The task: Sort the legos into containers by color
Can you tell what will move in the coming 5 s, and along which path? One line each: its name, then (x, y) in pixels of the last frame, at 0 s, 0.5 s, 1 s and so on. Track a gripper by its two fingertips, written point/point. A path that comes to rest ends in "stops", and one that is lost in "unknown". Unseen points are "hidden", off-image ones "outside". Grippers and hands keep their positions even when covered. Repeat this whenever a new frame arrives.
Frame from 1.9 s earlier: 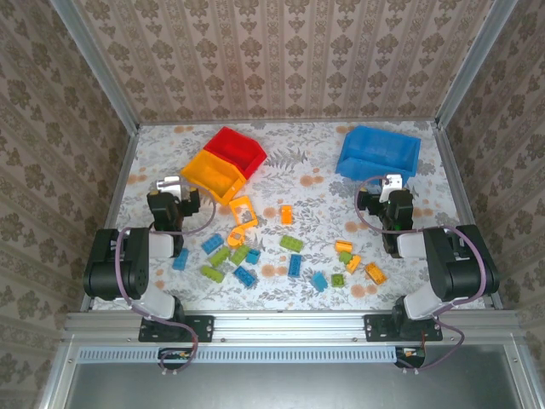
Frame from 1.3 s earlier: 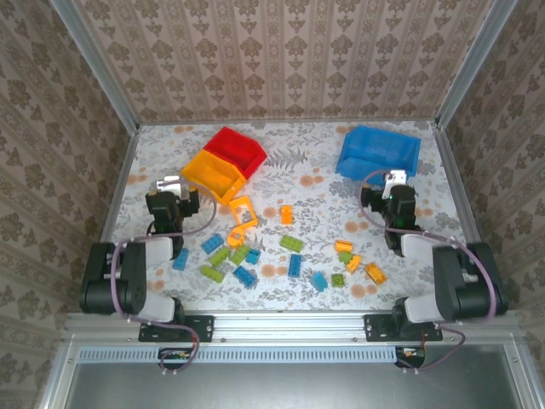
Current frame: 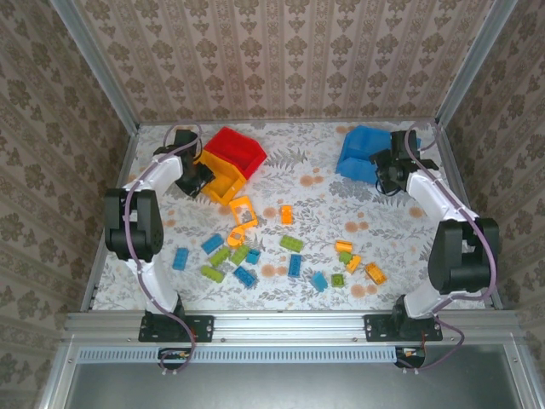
yellow bin: (213, 176) (223, 179) (237, 185) (240, 182) (231, 177) stops
red bin: (236, 153) (252, 160) (272, 175) (278, 178) (269, 174) stops
blue bin: (378, 156) (378, 156) (374, 158) (353, 169) (334, 177) (322, 174) (320, 173) stops
orange lego window frame: (244, 213) (245, 214) (254, 226) stops
robot's left gripper: (200, 192)/(209, 184) (206, 188)/(208, 187) (222, 193)/(225, 192) (223, 184)/(225, 184) (214, 179)/(216, 179) (217, 181)/(219, 181) (216, 181)/(221, 181) (197, 174)/(212, 171) (201, 233)/(219, 228) (205, 239)/(222, 234) (205, 239)/(222, 234)
robot's right gripper: (375, 162)/(382, 181) (377, 150)/(383, 171) (379, 160)/(386, 174) (379, 172)/(383, 175) (347, 165)/(352, 166) (337, 159)/(342, 160) (332, 158)/(339, 160) (321, 154)/(334, 155) (273, 230)/(284, 229) (266, 232)/(274, 231) (260, 226)/(271, 226)

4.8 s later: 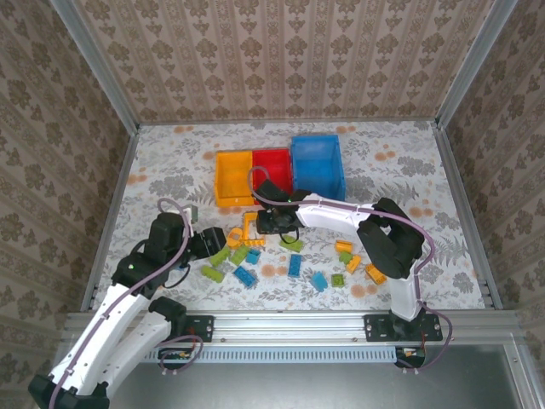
orange lego window frame: (255, 228) (255, 226) (260, 220) (280, 200) (300, 181) (308, 173) stops
long blue lego brick: (181, 259) (181, 259) (181, 259) (181, 259) (181, 259) (181, 259) (181, 259) (181, 259) (181, 259) (185, 259) (205, 201)
robot's left gripper: (205, 239)/(222, 234) (205, 239)/(222, 234) (207, 237)/(223, 232) (257, 183)/(277, 186) (285, 175)/(304, 182) (276, 183)/(295, 190) (215, 214)/(235, 212) (168, 259)/(188, 250) (168, 262)/(188, 252) (181, 260)/(189, 256) (203, 191)/(212, 189)
robot's right gripper: (263, 227)/(273, 227) (261, 228)/(268, 228) (267, 217)/(268, 217) (322, 162)/(323, 162) (316, 163)/(316, 163) (312, 168)/(320, 168) (316, 148)/(327, 149) (267, 232)/(281, 221) (255, 242)/(267, 230) (249, 238)/(261, 227) (258, 198)/(274, 189)

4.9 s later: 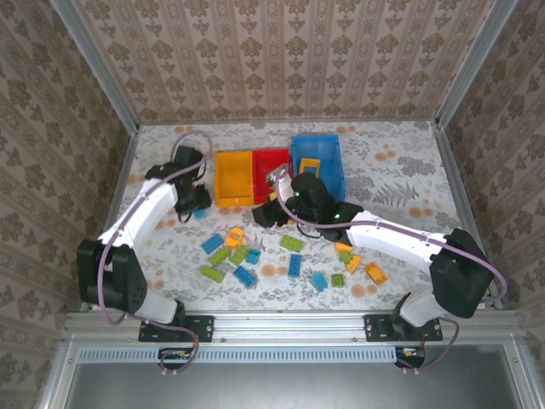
long blue lego brick: (198, 209) (232, 169) (239, 172) (244, 174) stops
long green lego brick: (291, 244) (291, 244) (291, 244) (291, 244) hidden hidden hidden hidden hidden (272, 187) (272, 187)
robot's left gripper: (193, 209)/(202, 206) (228, 168)/(236, 167) (231, 171)/(245, 169) (219, 172)/(237, 169) (204, 208)/(223, 201) (202, 215)/(220, 208) (209, 209)/(227, 203) (210, 210)/(228, 205) (213, 220)/(232, 216) (218, 234)/(238, 231) (217, 235)/(236, 231)
robot's right gripper: (253, 209)/(267, 199) (270, 166)/(288, 162) (285, 200)/(301, 194) (288, 240)/(301, 227) (285, 252)/(297, 239) (282, 238)/(287, 233) (263, 185)/(270, 183) (260, 187)/(274, 184) (270, 189)/(287, 184) (283, 226)/(306, 222) (278, 225)/(300, 225)

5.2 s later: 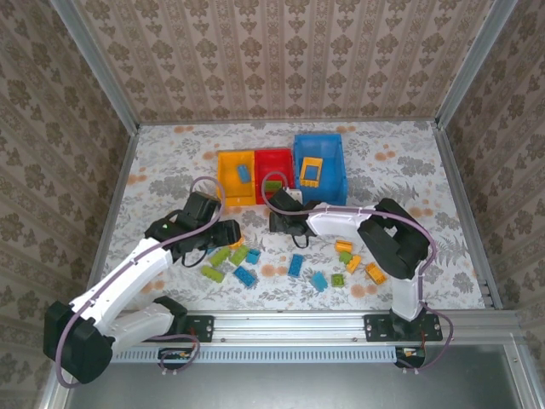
long blue lego brick: (212, 244) (212, 244) (212, 244) (212, 244) (212, 244) (212, 244) (212, 244) (213, 243) (215, 237) (218, 232) (219, 231)
robot's left gripper: (216, 236)/(235, 232) (215, 236)/(234, 232) (225, 220)/(244, 217) (229, 217)/(248, 214) (194, 247)/(215, 237) (190, 248)/(212, 238) (198, 258)/(216, 233) (206, 255)/(217, 228) (206, 247)/(213, 220) (208, 234)/(214, 212) (214, 245)/(217, 226)
robot's right gripper: (277, 222)/(297, 222) (281, 219)/(289, 220) (310, 188)/(318, 190) (307, 192)/(322, 194) (276, 211)/(295, 204) (262, 230)/(280, 220) (262, 231)/(279, 221) (261, 233)/(278, 223) (258, 238)/(274, 227) (252, 239)/(266, 225) (251, 239)/(264, 225)

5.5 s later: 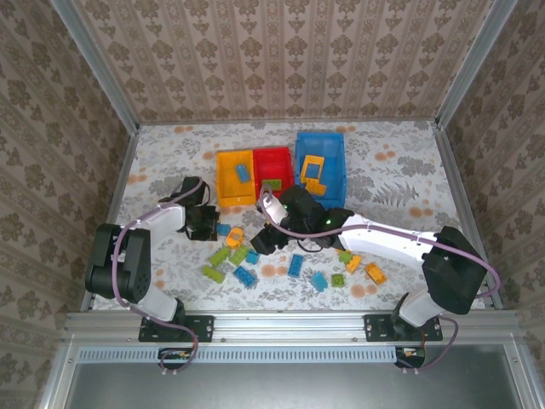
long blue lego brick: (220, 229) (223, 203) (234, 182) (239, 182) (236, 186) (234, 191) (233, 192) (233, 192) (233, 192) hidden (233, 192)
robot's left gripper: (216, 235)/(218, 225) (213, 218)/(216, 210) (232, 176)/(239, 172) (233, 182)/(245, 177) (226, 183)/(243, 176) (174, 223)/(193, 212) (148, 254)/(167, 241) (144, 262)/(163, 249) (147, 257)/(167, 244) (198, 220)/(215, 212) (214, 210)/(231, 204)
robot's right gripper: (252, 241)/(265, 227) (256, 234)/(270, 219) (269, 199)/(287, 190) (286, 212)/(306, 205) (291, 242)/(308, 233) (228, 278)/(236, 258) (210, 288)/(219, 270) (210, 281)/(215, 271) (212, 274)/(216, 267) (260, 177)/(266, 175) (262, 170)/(268, 168)

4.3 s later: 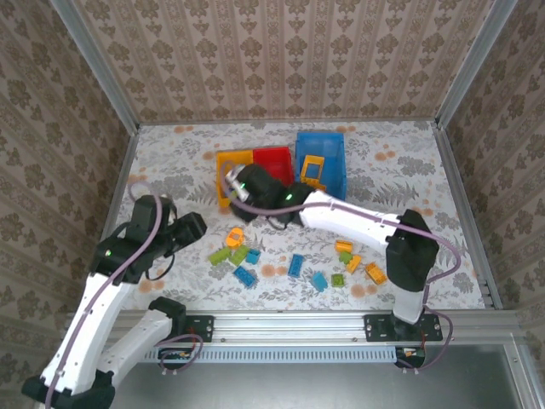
robot's left gripper: (182, 233)/(200, 223) (209, 211)/(226, 205) (213, 208)/(230, 201) (215, 211)/(232, 206) (226, 221)/(243, 217) (247, 240)/(267, 243) (242, 256)/(262, 259) (252, 253)/(262, 255) (247, 208)/(256, 209) (232, 177)/(241, 177) (229, 176)/(244, 176)
robot's right gripper: (235, 207)/(241, 202) (261, 171)/(267, 169) (264, 167)/(277, 164) (264, 167)/(279, 162) (284, 203)/(300, 198) (293, 229)/(311, 224) (302, 240)/(320, 235) (305, 246)/(322, 241) (299, 239)/(316, 232) (278, 220)/(294, 213) (293, 219)/(312, 214)

